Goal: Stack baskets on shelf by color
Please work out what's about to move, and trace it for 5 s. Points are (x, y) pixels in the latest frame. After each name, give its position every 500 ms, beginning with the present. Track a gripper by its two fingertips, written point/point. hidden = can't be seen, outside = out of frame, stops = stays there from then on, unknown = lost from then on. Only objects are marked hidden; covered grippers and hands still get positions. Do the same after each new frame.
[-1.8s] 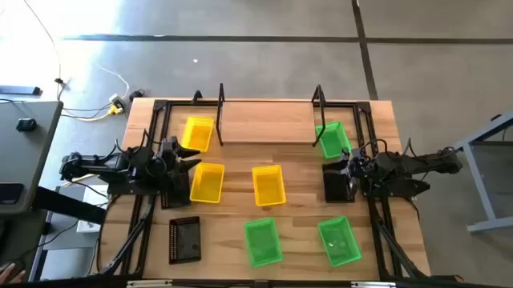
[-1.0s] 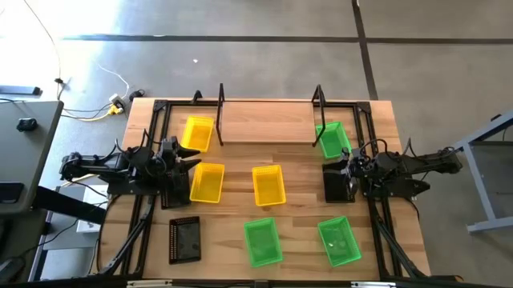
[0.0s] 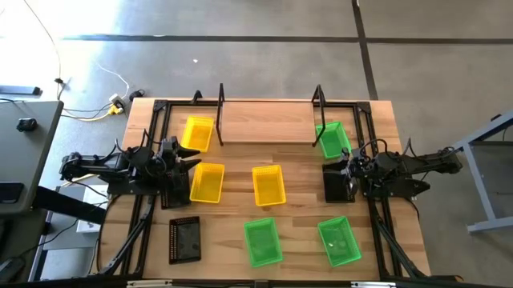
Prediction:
robot's right gripper: (323, 173)/(322, 167) (323, 173)/(322, 166) (323, 173)/(322, 166) (323, 172)/(322, 166) (329, 169)/(328, 163) (334, 168)/(334, 160) (337, 185)/(337, 178) (335, 195)/(335, 188) (335, 204)/(335, 196) (337, 205)/(337, 197) (339, 204)/(339, 203)

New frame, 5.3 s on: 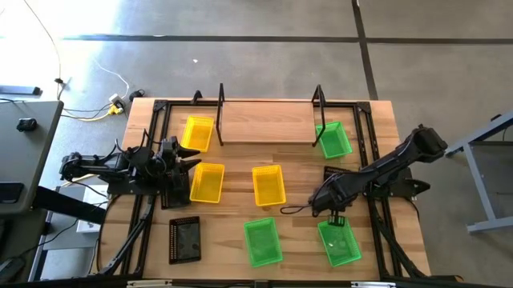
black plastic basket: (337, 186) (319, 170) (301, 155) (299, 139) (301, 123) (301, 117) stops
robot's right gripper: (333, 206)/(333, 206) (314, 204)/(314, 204) (297, 179)/(297, 179) (294, 140)/(294, 140) (298, 132)/(298, 132) (299, 136)/(299, 136) (300, 135)/(300, 135) (300, 136)/(300, 136) (300, 136)/(300, 134) (298, 135)/(298, 132) (294, 139)/(295, 135)

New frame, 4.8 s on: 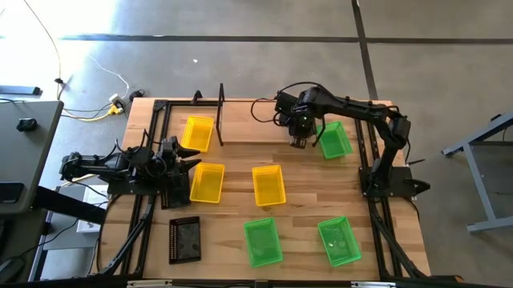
yellow plastic basket: (208, 182) (208, 182) (208, 182) (208, 182) (208, 182) (208, 182) (208, 183) (208, 183) (208, 183) (223, 177) (234, 164)
robot's left gripper: (201, 153)/(202, 161) (201, 153)/(202, 161) (201, 152)/(202, 160) (198, 151)/(196, 158) (202, 158)/(200, 166) (206, 184)/(204, 192) (208, 196)/(206, 204) (208, 195)/(208, 204) (208, 200)/(208, 202) (224, 200)/(224, 200) (235, 176)/(235, 176)
robot's right gripper: (297, 135)/(298, 131) (288, 148)/(289, 144) (277, 149)/(279, 145) (273, 150)/(275, 147) (273, 150)/(275, 146) (273, 153)/(275, 150) (273, 154)/(275, 150) (273, 154)/(275, 150) (273, 154)/(275, 150) (273, 153)/(275, 150) (274, 144)/(277, 141)

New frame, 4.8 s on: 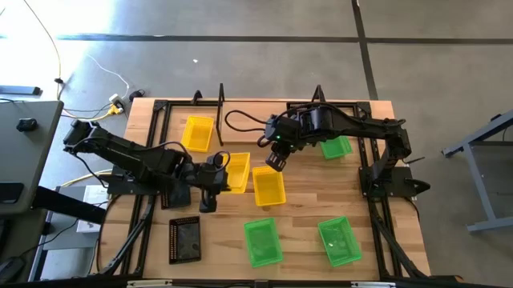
yellow plastic basket: (233, 173) (234, 152) (236, 131) (236, 119) stops
robot's left gripper: (231, 188)/(231, 189) (238, 156)/(238, 156) (237, 135)/(237, 135) (240, 138)/(240, 138) (237, 138)/(237, 138) (238, 134)/(238, 137) (239, 133)/(240, 141) (239, 134)/(239, 143) (228, 148)/(228, 157) (206, 170)/(206, 180) (198, 190)/(199, 199)
robot's right gripper: (274, 149)/(276, 146) (274, 140)/(277, 137) (275, 136)/(278, 132) (277, 129)/(280, 126) (277, 128)/(280, 124) (279, 128)/(282, 125) (280, 129)/(283, 126) (278, 139)/(281, 136) (273, 170)/(276, 167) (268, 202)/(269, 197) (270, 233)/(270, 222)

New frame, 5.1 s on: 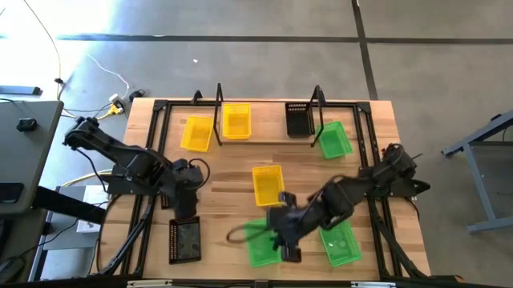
green plastic basket: (263, 242) (263, 242) (263, 242) (263, 242) (263, 243) (262, 246) (258, 242) (252, 211) (245, 179) (261, 143) (265, 126)
robot's left gripper: (196, 192)/(198, 201) (194, 196)/(196, 206) (193, 197)/(195, 206) (193, 197)/(195, 206) (193, 197)/(195, 206) (194, 196)/(196, 205) (194, 196)/(196, 205) (195, 195)/(196, 205) (198, 189)/(199, 199) (203, 175)/(206, 184) (206, 161)/(210, 170)
robot's right gripper: (272, 241)/(271, 229) (273, 268)/(271, 256) (274, 274)/(271, 263) (272, 271)/(269, 260) (273, 267)/(271, 261) (275, 267)/(275, 267) (268, 262)/(268, 262) (253, 234)/(253, 234) (253, 198)/(253, 198) (270, 160)/(270, 160) (274, 146)/(274, 146)

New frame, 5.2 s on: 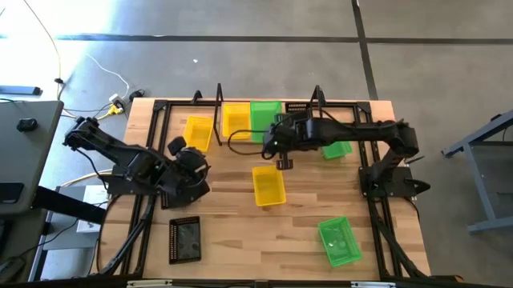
robot's left gripper: (206, 157)/(210, 166) (206, 152)/(211, 161) (206, 150)/(211, 158) (206, 151)/(211, 159) (206, 151)/(211, 160) (206, 152)/(211, 161) (205, 155)/(210, 164) (192, 181)/(195, 190) (169, 196)/(176, 202) (157, 197)/(166, 200) (159, 194)/(167, 196)
robot's right gripper: (272, 140)/(272, 140) (273, 135)/(273, 135) (271, 135)/(271, 135) (271, 139)/(271, 139) (271, 137)/(271, 137) (272, 136)/(272, 133) (270, 137)/(270, 133) (264, 139)/(264, 136) (258, 143)/(259, 139) (256, 159)/(257, 156) (256, 165)/(257, 162)

